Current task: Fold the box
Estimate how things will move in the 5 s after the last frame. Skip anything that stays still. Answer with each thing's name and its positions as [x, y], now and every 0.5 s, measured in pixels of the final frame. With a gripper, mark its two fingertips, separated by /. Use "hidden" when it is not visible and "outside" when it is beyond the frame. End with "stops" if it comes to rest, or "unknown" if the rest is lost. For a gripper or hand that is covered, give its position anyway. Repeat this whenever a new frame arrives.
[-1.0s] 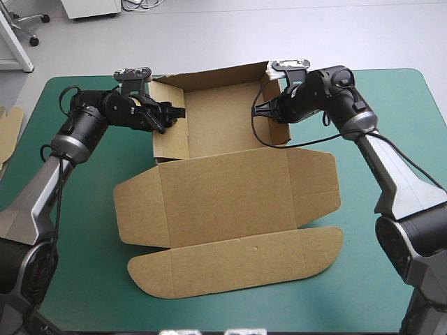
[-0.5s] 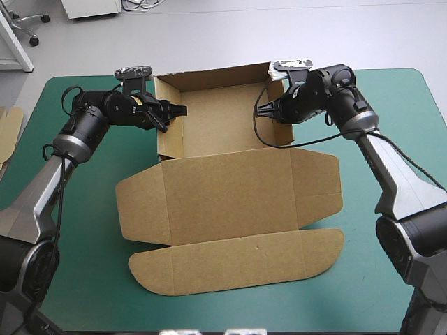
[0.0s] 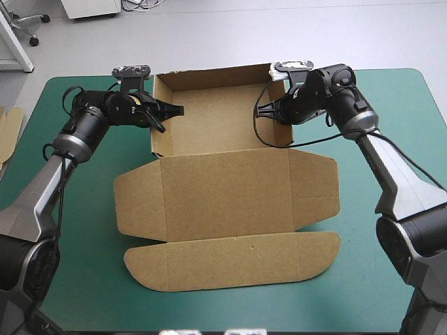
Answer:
brown cardboard box: [226, 186] [224, 197] [222, 209] [219, 221] [221, 226] [225, 231] [222, 234] [222, 235] [222, 235] [223, 235] [225, 231]
left gripper: [161, 124]/[166, 124] [158, 133]/[163, 133] [156, 141]/[161, 141] [154, 149]/[159, 149] [156, 154]/[162, 154] [160, 160]/[166, 160] [161, 163]/[167, 163] [161, 163]/[167, 163] [158, 163]/[175, 166] [155, 163]/[182, 168] [157, 159]/[184, 165]
right gripper: [275, 122]/[280, 121] [272, 131]/[278, 131] [270, 140]/[275, 140] [268, 149]/[273, 149] [269, 156]/[274, 155] [270, 161]/[276, 160] [270, 168]/[276, 167] [270, 168]/[276, 167] [264, 172]/[279, 167] [259, 173]/[282, 166] [260, 166]/[284, 158]

